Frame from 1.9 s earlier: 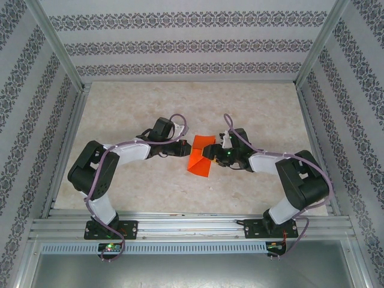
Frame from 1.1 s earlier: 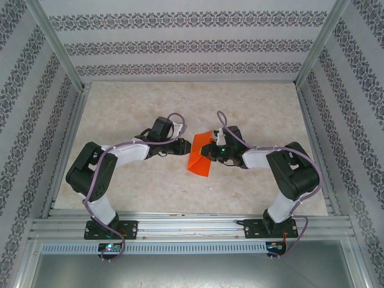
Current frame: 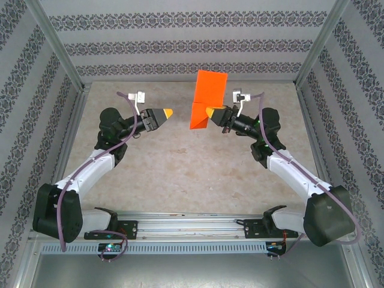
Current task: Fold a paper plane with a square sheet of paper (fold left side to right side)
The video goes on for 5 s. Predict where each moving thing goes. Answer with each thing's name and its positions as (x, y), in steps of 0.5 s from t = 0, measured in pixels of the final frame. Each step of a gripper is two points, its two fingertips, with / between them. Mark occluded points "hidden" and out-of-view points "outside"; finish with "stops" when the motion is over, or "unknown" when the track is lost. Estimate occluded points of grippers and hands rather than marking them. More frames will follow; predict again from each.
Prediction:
orange paper sheet: (208, 98) (200, 99) (197, 101) (197, 103) (195, 105) (189, 116) (185, 133) (183, 145) (184, 149) (184, 152) (184, 154)
robot's left gripper: (170, 111)/(172, 112) (184, 115)/(185, 117) (188, 115)/(188, 115) (188, 114)/(188, 114) (184, 115)/(184, 115) (182, 130)/(182, 130) (174, 151)/(174, 151) (184, 153)/(184, 153) (186, 155)/(186, 155) (190, 158)/(198, 159) (184, 147)/(195, 145)
robot's right gripper: (207, 109)/(207, 109) (198, 110)/(198, 110) (196, 110)/(196, 110) (196, 110)/(197, 108) (212, 114)/(216, 112) (219, 125)/(232, 124) (239, 128)/(259, 132) (249, 134)/(270, 139) (249, 134)/(270, 139) (249, 136)/(270, 141) (242, 140)/(259, 144)

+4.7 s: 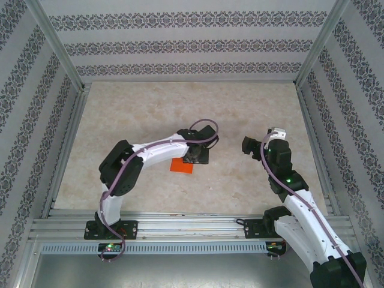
robot's left gripper: (191, 159)/(202, 160) (175, 142)/(185, 140) (165, 146)/(171, 143) (165, 149)/(171, 146) (168, 153)/(173, 151) (173, 159)/(177, 157) (174, 165)/(178, 163) (180, 166)/(183, 164) (181, 162)/(186, 160) (183, 160)/(183, 160) (183, 158)/(183, 158)
robot's right gripper: (249, 138)/(270, 143) (235, 143)/(245, 147) (200, 151)/(200, 151) (192, 155)/(192, 155) (194, 159)/(194, 159) (194, 160)/(194, 160) (194, 160)/(194, 160) (194, 160)/(194, 160) (195, 161)/(195, 161) (196, 159)/(198, 159) (202, 149)/(208, 148)

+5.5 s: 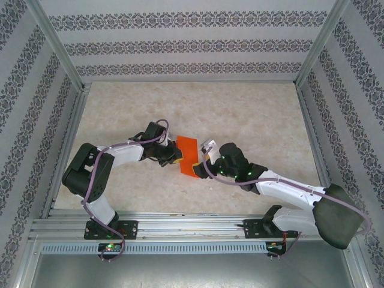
robot's left gripper: (183, 159)/(183, 159) (183, 159)/(183, 159) (184, 159)/(184, 159) (183, 159)/(183, 159) (175, 159)/(181, 156) (174, 146)/(177, 144) (184, 151)/(185, 151) (184, 157)/(184, 157) stops
robot's right gripper: (194, 165)/(203, 157) (186, 181)/(195, 167) (181, 175)/(189, 163) (184, 171)/(187, 165) (187, 168)/(187, 168) (186, 171)/(186, 171) (185, 173)/(185, 173) (185, 173)/(185, 173) (187, 171)/(187, 171) (190, 169)/(190, 169) (192, 168)/(192, 168)

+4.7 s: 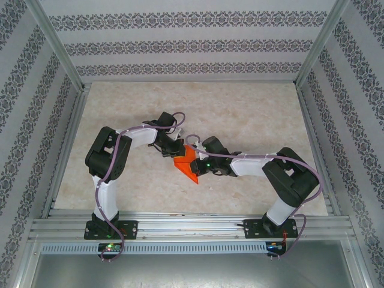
robot's left gripper: (184, 157)/(184, 157) (184, 157)/(184, 157) (184, 157)/(185, 157) (184, 157)/(185, 157) (184, 157)/(185, 157) (184, 157)/(185, 157) (184, 157)/(185, 157) (185, 151)/(186, 151) (176, 146)/(176, 146) (182, 161)/(182, 161) (183, 165)/(183, 165)

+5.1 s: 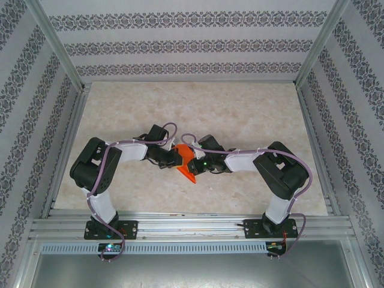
robot's left gripper: (183, 165)/(183, 165) (182, 166)/(182, 166) (182, 167)/(182, 167) (182, 167)/(182, 167) (182, 167)/(182, 167) (182, 167)/(182, 167) (182, 167)/(182, 167) (182, 167)/(182, 167) (182, 164)/(182, 164) (186, 171)/(186, 171) (186, 174)/(186, 174)
robot's right gripper: (189, 168)/(189, 168) (189, 168)/(189, 168) (189, 168)/(190, 168) (191, 160)/(195, 160) (191, 173)/(191, 173) (191, 177)/(191, 177) (191, 179)/(191, 179) stops

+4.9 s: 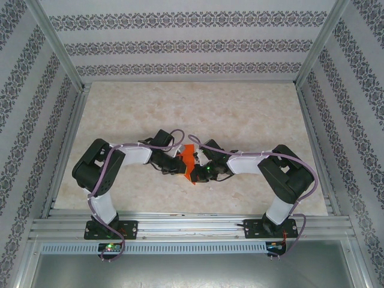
robot's left gripper: (186, 173)/(186, 173) (187, 173)/(187, 173) (179, 166)/(179, 166) (169, 156)/(169, 156) (184, 164)/(184, 164) (182, 169)/(183, 169) stops
robot's right gripper: (192, 180)/(192, 180) (193, 180)/(193, 180) (193, 178)/(193, 178) (193, 178)/(193, 178) (193, 178)/(193, 178) (193, 178)/(193, 178) (192, 177)/(192, 177) (188, 173)/(188, 173) (189, 175)/(189, 175) (190, 177)/(190, 177) (192, 179)/(192, 179)

